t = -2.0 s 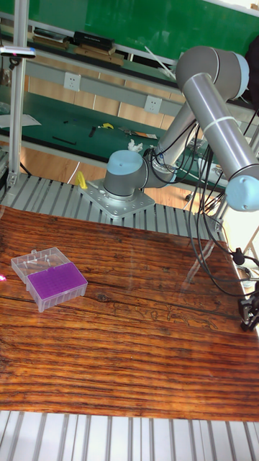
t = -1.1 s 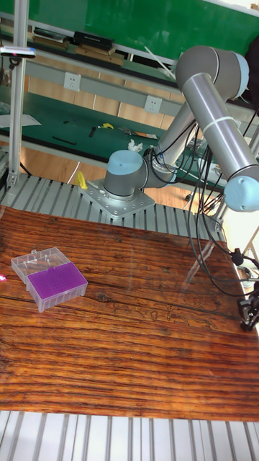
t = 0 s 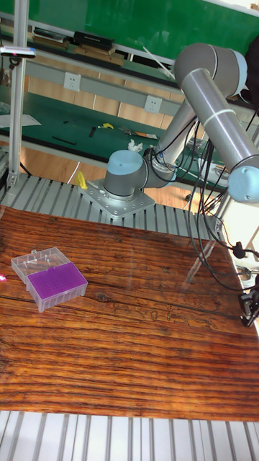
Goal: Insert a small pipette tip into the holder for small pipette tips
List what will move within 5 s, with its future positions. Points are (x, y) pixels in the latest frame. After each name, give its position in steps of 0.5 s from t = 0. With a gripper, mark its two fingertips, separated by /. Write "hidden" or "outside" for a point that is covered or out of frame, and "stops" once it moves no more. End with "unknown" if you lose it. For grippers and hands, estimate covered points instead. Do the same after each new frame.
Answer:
small clear pipette tip: (244, 321) (230, 320) (211, 319) (199, 315) (190, 312) (187, 308) (179, 301) (170, 293) (150, 283) (130, 273) (132, 271)
black two-finger gripper: (246, 325)/(248, 324) (231, 324)/(233, 323) (213, 322)/(215, 321) (202, 318)/(204, 317) (194, 314)/(195, 313) (191, 311)/(193, 309) (183, 303)/(185, 302) (173, 295)/(175, 294) (153, 285)/(156, 284) (132, 275)/(135, 274) (134, 273)/(137, 272)

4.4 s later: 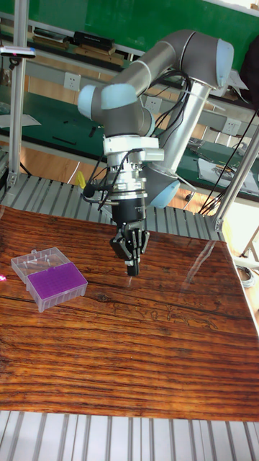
small clear pipette tip: (130, 274) (131, 271) (133, 269) (130, 266) (119, 263) (107, 263) (94, 263) (89, 261) (84, 258) (81, 257) (79, 258)
black two-finger gripper: (132, 275)/(135, 275) (134, 273)/(137, 272) (136, 271)/(139, 270) (133, 267)/(136, 266) (122, 263)/(125, 262) (110, 264)/(112, 262) (98, 264)/(100, 262) (92, 262)/(94, 260) (87, 259)/(89, 257) (83, 258)/(85, 256) (81, 258)/(83, 256)

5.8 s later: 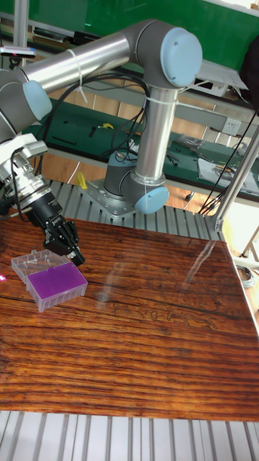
small clear pipette tip: (78, 265) (77, 268) (76, 271) (80, 269) (83, 267) (85, 267) (86, 267) (85, 267) (81, 268) (77, 269) (79, 266)
black two-finger gripper: (80, 265)/(82, 262) (79, 267)/(82, 265) (79, 271)/(81, 269) (82, 268)/(84, 266) (85, 267)/(87, 265) (86, 267)/(88, 265) (88, 267)/(90, 265) (87, 267)/(89, 265) (82, 267)/(85, 265) (78, 268)/(81, 266) (80, 265)/(82, 263)

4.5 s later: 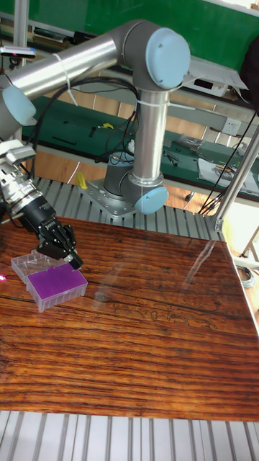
small clear pipette tip: (77, 269) (79, 266) (81, 263) (82, 263) (83, 265) (82, 267) (83, 270) (82, 273) (79, 277) (77, 279) (84, 286)
black two-finger gripper: (78, 268)/(81, 266) (80, 265)/(82, 263) (81, 262)/(83, 260) (82, 261)/(84, 259) (83, 263)/(85, 261) (82, 265)/(84, 263) (83, 268)/(85, 266) (82, 272)/(84, 269) (79, 276)/(81, 273) (76, 278)/(78, 276) (75, 280)/(78, 278)

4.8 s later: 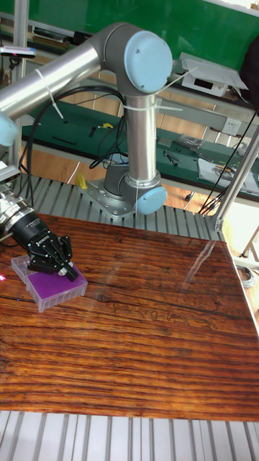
small clear pipette tip: (76, 281) (96, 293) (117, 305) (133, 315) stops
black two-finger gripper: (74, 280)/(76, 277) (77, 281)/(79, 279) (79, 283)/(82, 280) (82, 283)/(84, 281) (85, 280)/(87, 278) (87, 277)/(90, 275) (90, 275)/(92, 273) (100, 274)/(103, 272) (108, 273)/(111, 271) (114, 271)/(118, 269) (120, 269)/(124, 268)

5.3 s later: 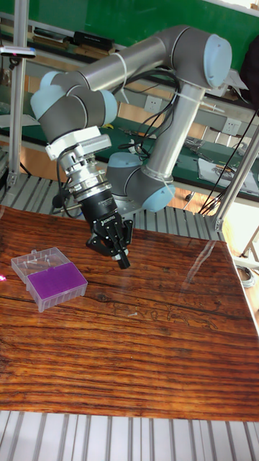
black two-finger gripper: (124, 268)/(127, 267) (113, 269)/(118, 268) (105, 270)/(110, 269) (86, 270)/(90, 270) (76, 270)/(80, 270) (80, 270)/(83, 270) (83, 270)/(87, 270) (93, 269)/(96, 269) (105, 269)/(108, 269) (118, 269)/(121, 269) (133, 269)/(137, 269)

